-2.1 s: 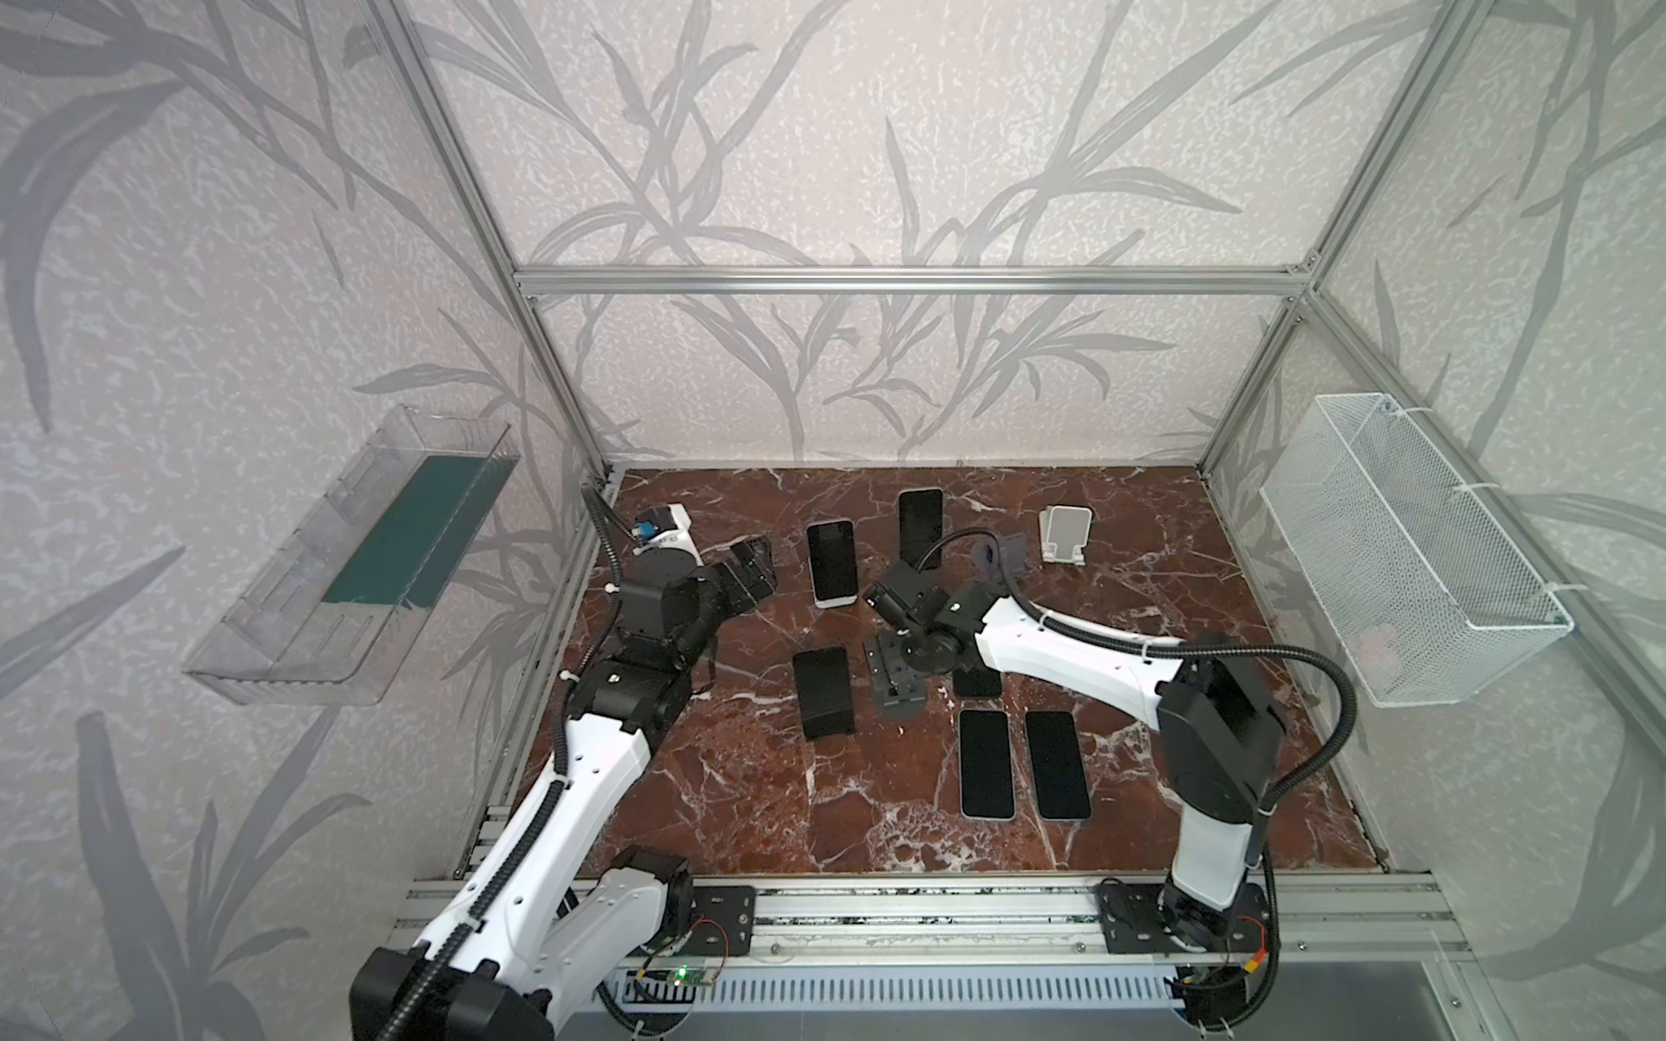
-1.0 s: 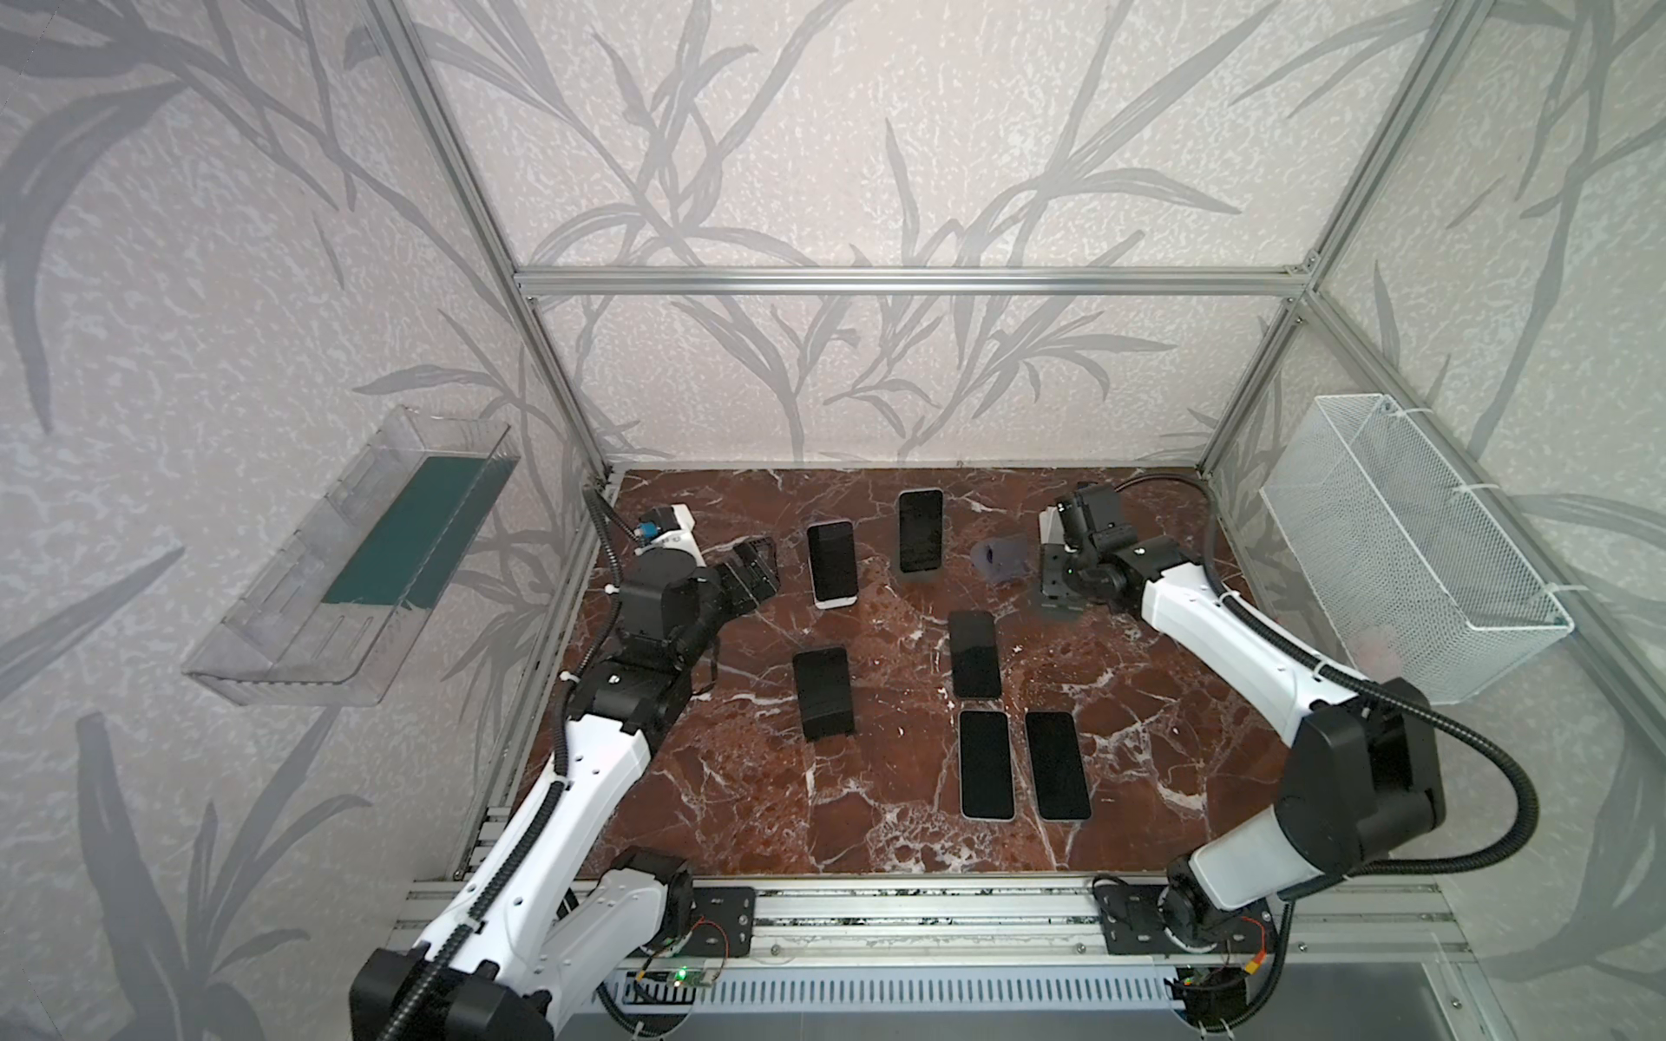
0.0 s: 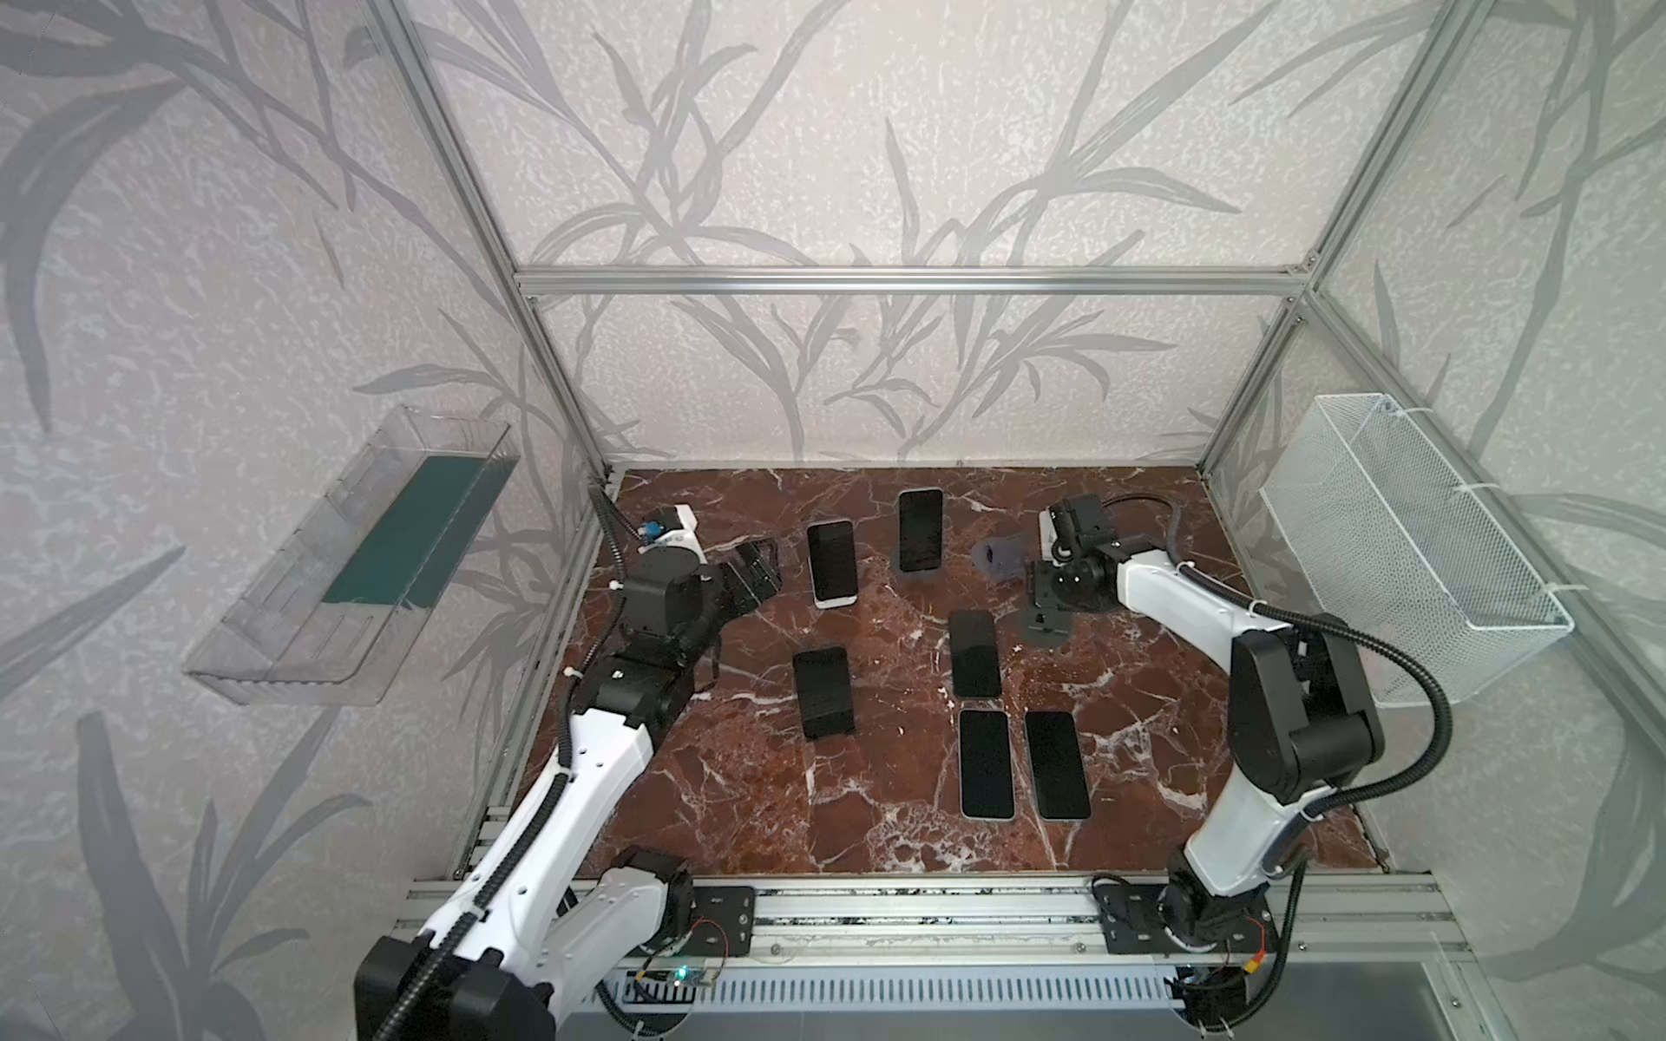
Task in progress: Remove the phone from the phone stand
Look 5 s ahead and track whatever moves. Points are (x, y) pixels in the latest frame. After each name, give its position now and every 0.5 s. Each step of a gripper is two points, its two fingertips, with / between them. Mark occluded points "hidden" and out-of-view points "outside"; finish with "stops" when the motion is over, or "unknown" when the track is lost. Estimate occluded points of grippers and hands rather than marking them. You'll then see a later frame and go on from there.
black phone: (823, 690) (823, 690) (823, 690) (823, 690) (823, 690) hidden hidden hidden (823, 690) (838, 686) (872, 679)
robot's left gripper: (728, 561)/(776, 539) (728, 562)/(776, 539) (735, 560)/(781, 537) (752, 571)/(793, 545) (675, 567)/(719, 532) stops
robot's right gripper: (1029, 593)/(1072, 596) (1030, 578)/(1087, 583) (997, 592)/(1058, 591) (921, 672)/(985, 659) (844, 710)/(912, 682) (798, 709)/(868, 681) (776, 690)/(845, 665) (786, 683)/(854, 662) (791, 676)/(843, 660) (803, 678)/(853, 661) (843, 652)/(896, 637)

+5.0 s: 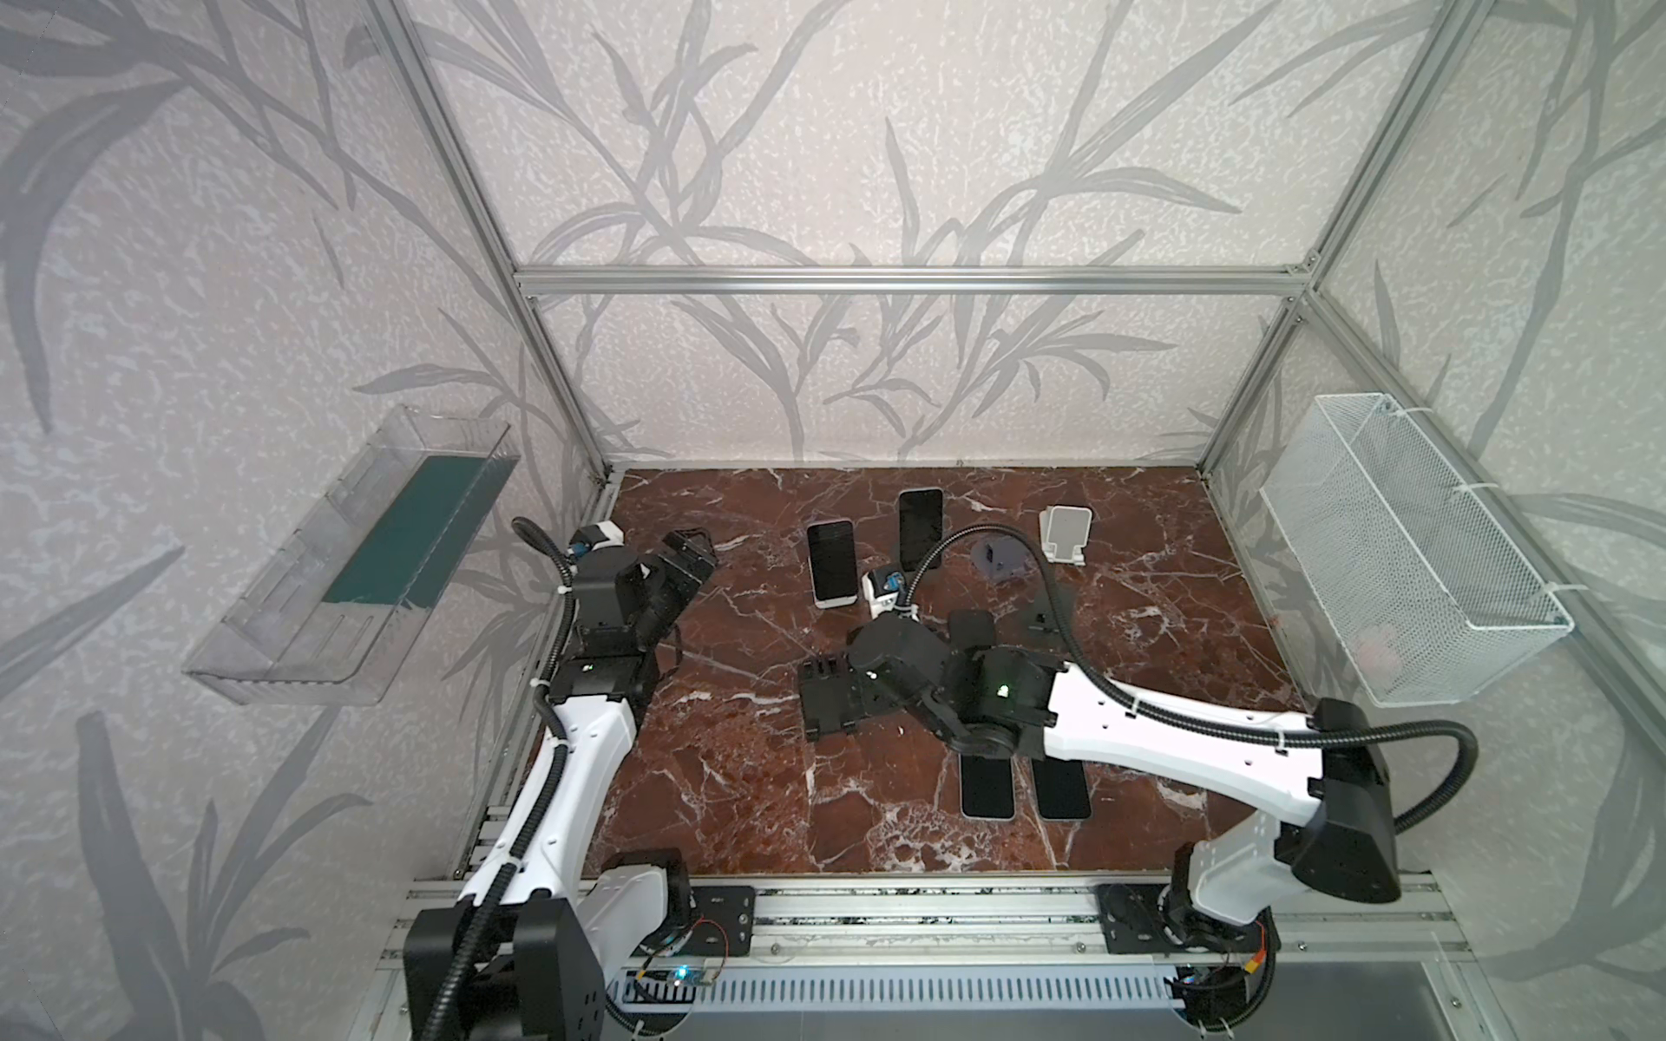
black phone: (872, 679) (938, 690) (924, 737) (925, 757) stops
robot's left gripper: (679, 567)/(709, 528) (695, 565)/(723, 528) (697, 564)/(725, 528) (711, 568)/(738, 533) (715, 569)/(742, 533) (717, 569)/(743, 534) (716, 570)/(744, 535) (679, 481)/(712, 447) (688, 518)/(730, 491) (684, 526)/(728, 497) (701, 524)/(740, 495)
robot's right gripper: (843, 652)/(897, 637) (918, 669)/(970, 659) (898, 714)/(948, 709) (894, 733)/(943, 730) (895, 746)/(943, 744) (889, 744)/(942, 740) (893, 745)/(949, 740) (920, 654)/(983, 642) (1000, 685)/(1063, 670) (1021, 688)/(1086, 675) (989, 685)/(1050, 674)

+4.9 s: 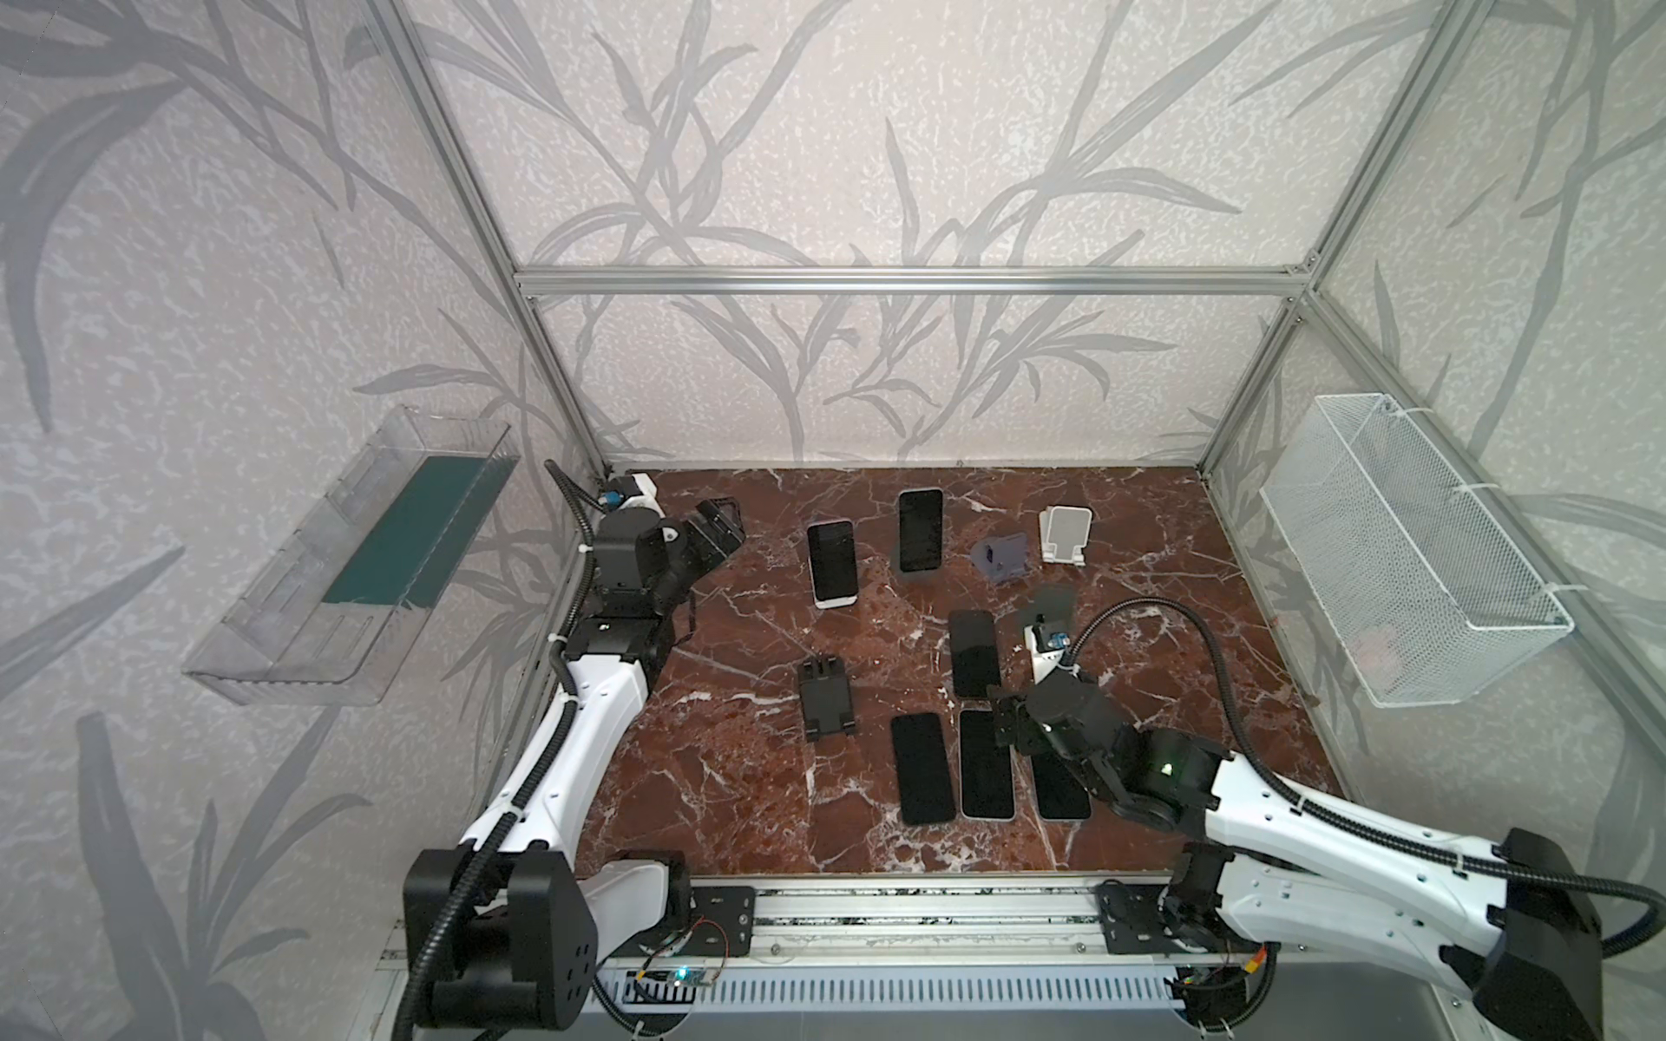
robot's left gripper: (698, 526)/(738, 497) (712, 525)/(746, 494) (721, 530)/(753, 499) (726, 543)/(758, 511) (731, 545)/(761, 512) (729, 540)/(758, 508) (730, 541)/(759, 508) (774, 548)/(804, 517) (803, 542)/(827, 514) stops
robot's right gripper: (990, 690)/(1051, 678) (1001, 690)/(1063, 682) (996, 692)/(1056, 690) (967, 669)/(1022, 679) (990, 650)/(1043, 660) (994, 650)/(1055, 650) (978, 616)/(1046, 608) (912, 538)/(979, 523) (889, 483)/(952, 467) stops

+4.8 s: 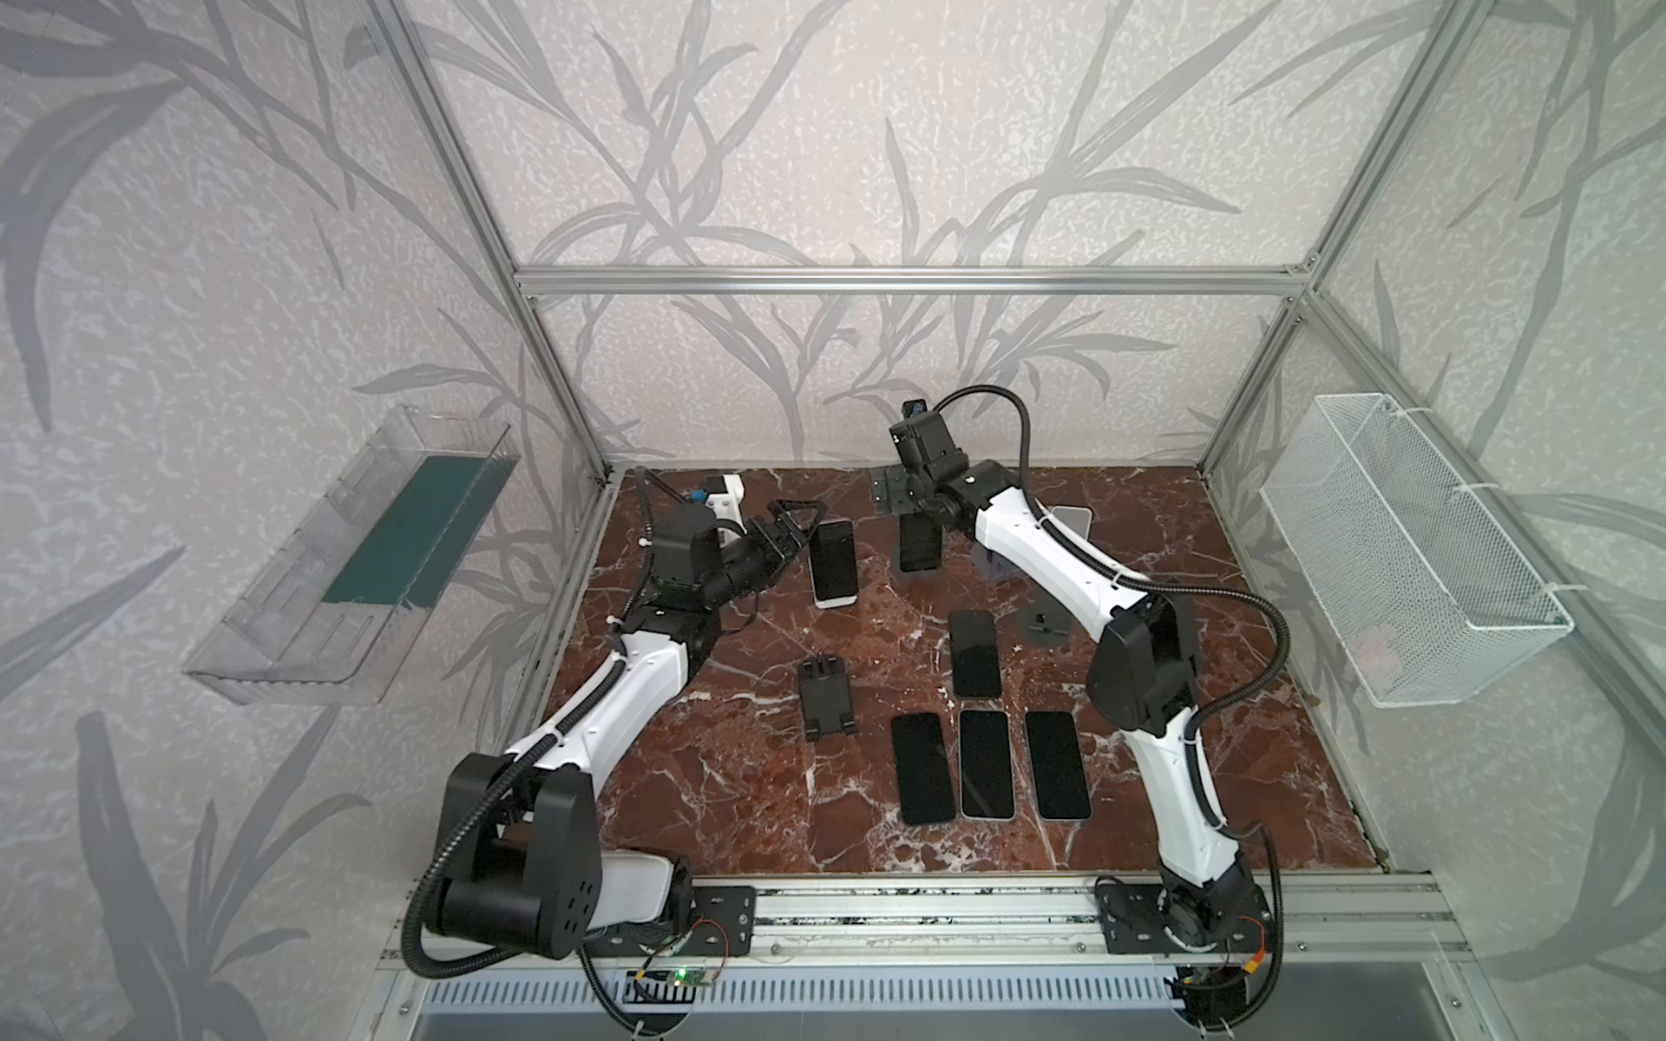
black phone: (919, 528) (919, 528) (919, 528) (919, 528) (919, 528) (921, 530) (928, 526) (930, 557) (918, 612) (914, 643) (912, 651)
robot's right gripper: (881, 482)/(941, 473) (885, 478)/(945, 472) (885, 475)/(944, 467) (886, 484)/(944, 479) (891, 509)/(941, 506) (898, 511)/(939, 509) (900, 489)/(943, 485) (908, 529)/(955, 525) (888, 601)/(935, 596) (891, 626)/(938, 622) (886, 627)/(933, 623)

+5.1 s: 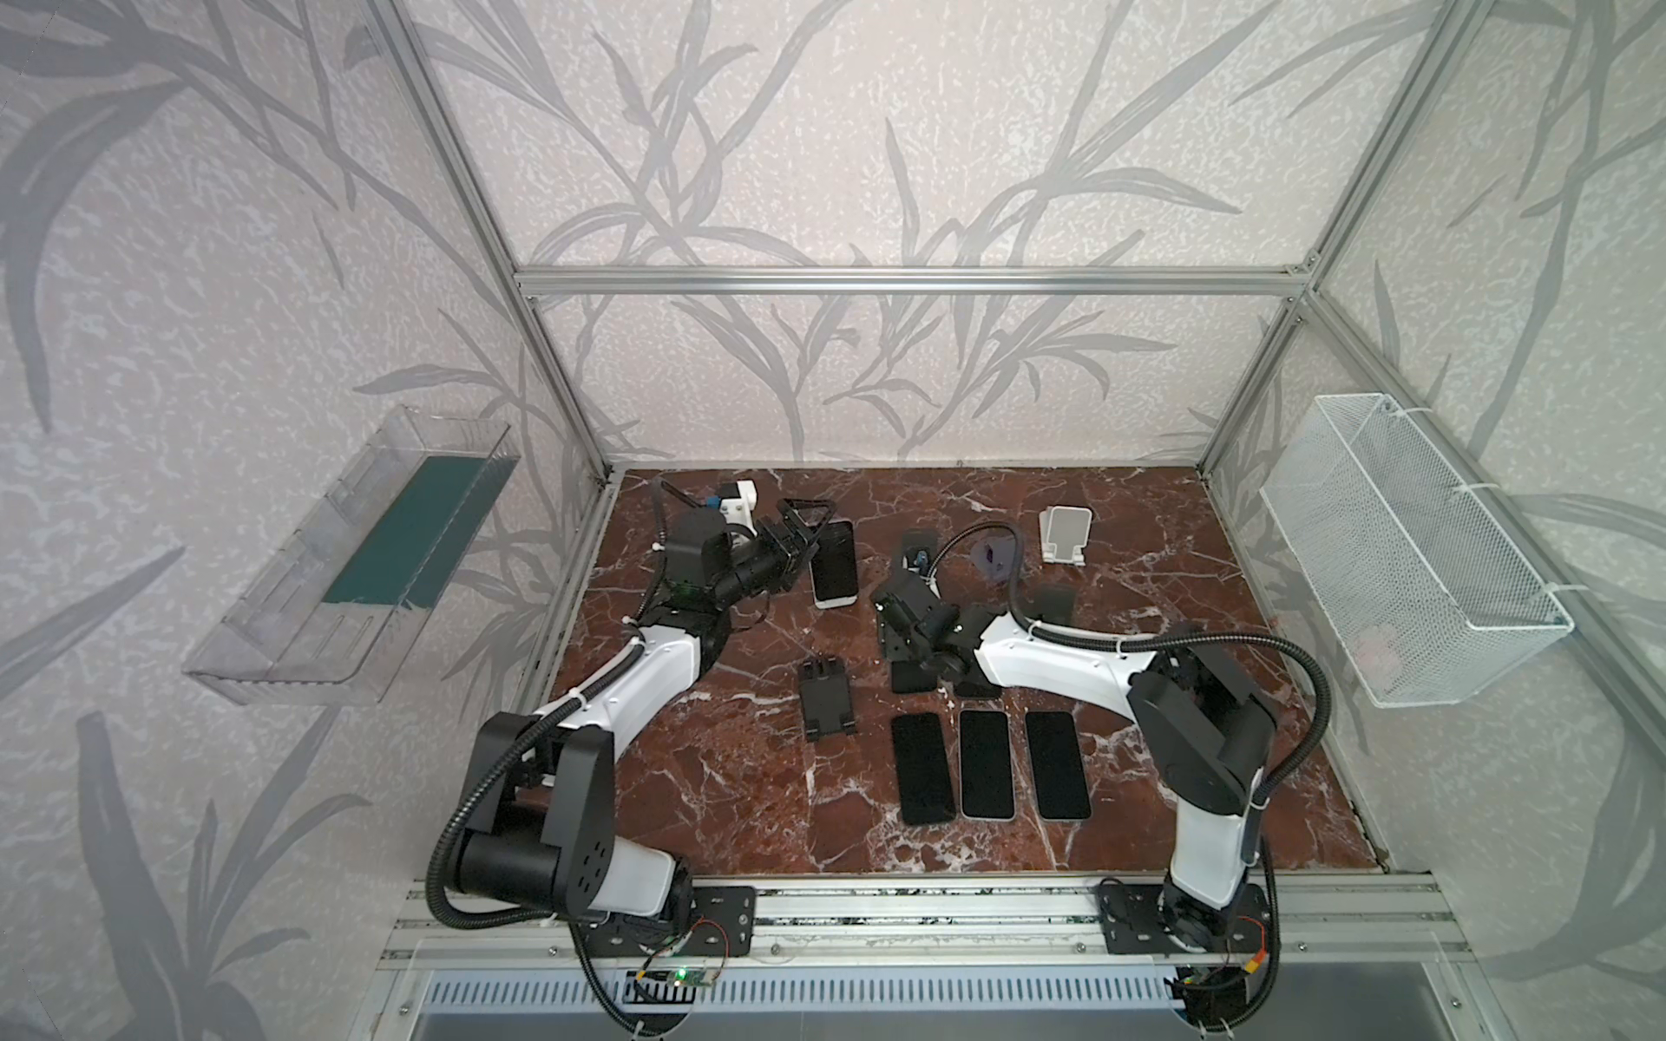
robot's left gripper: (822, 539)/(839, 506) (823, 539)/(839, 506) (823, 539)/(839, 505) (824, 542)/(839, 508) (822, 542)/(838, 509) (822, 542)/(838, 509) (820, 546)/(838, 514) (760, 530)/(823, 518) (800, 663)/(871, 667) (788, 707)/(856, 700) (800, 709)/(861, 698)
robot's right gripper: (886, 623)/(932, 621) (883, 618)/(927, 619) (881, 632)/(924, 633) (882, 631)/(925, 633) (886, 627)/(932, 629) (893, 616)/(938, 618) (884, 610)/(943, 605) (947, 631)/(1010, 619) (970, 663)/(1030, 659) stops

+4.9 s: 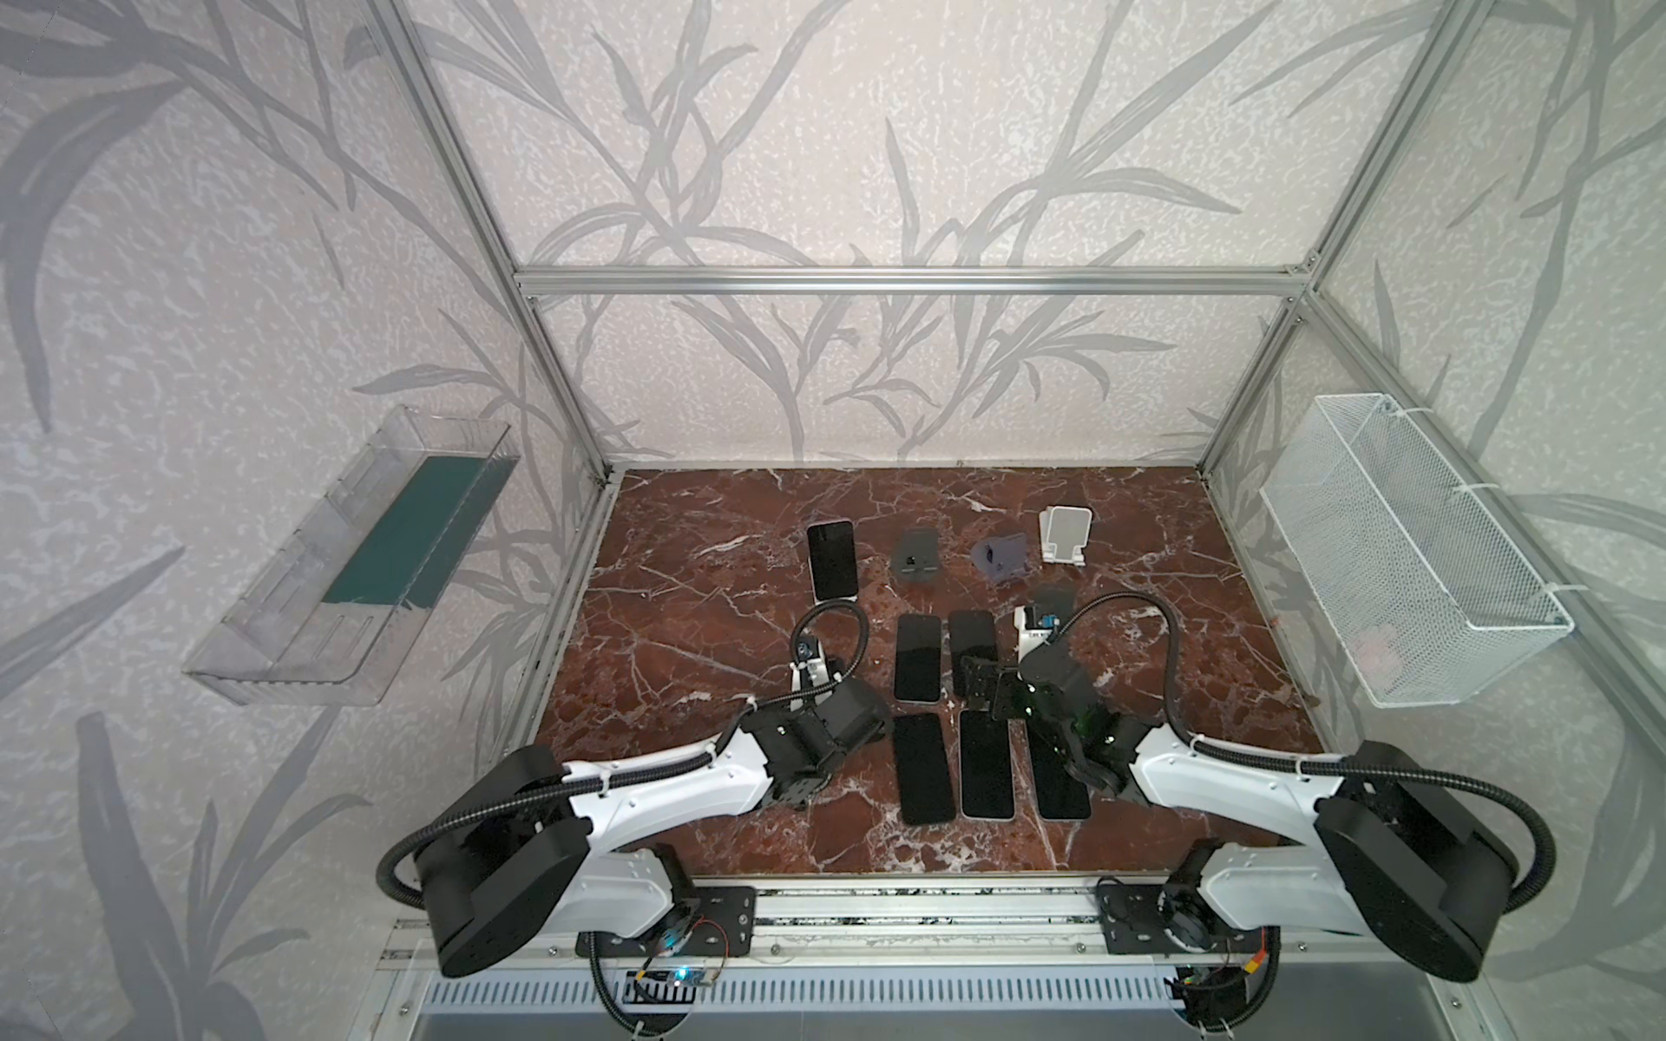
black folding phone stand: (825, 697) (825, 697) (799, 682) (766, 573) (774, 573) (771, 573) (765, 573) hidden hidden hidden hidden
robot's left gripper: (801, 709)/(864, 698) (815, 695)/(858, 690) (774, 670)/(817, 660) (747, 576)/(786, 563) (758, 568)/(797, 561) (743, 570)/(795, 565) (727, 529)/(781, 520) (778, 508)/(844, 495) (804, 517)/(866, 505) (812, 535)/(871, 526) (811, 537)/(865, 528)

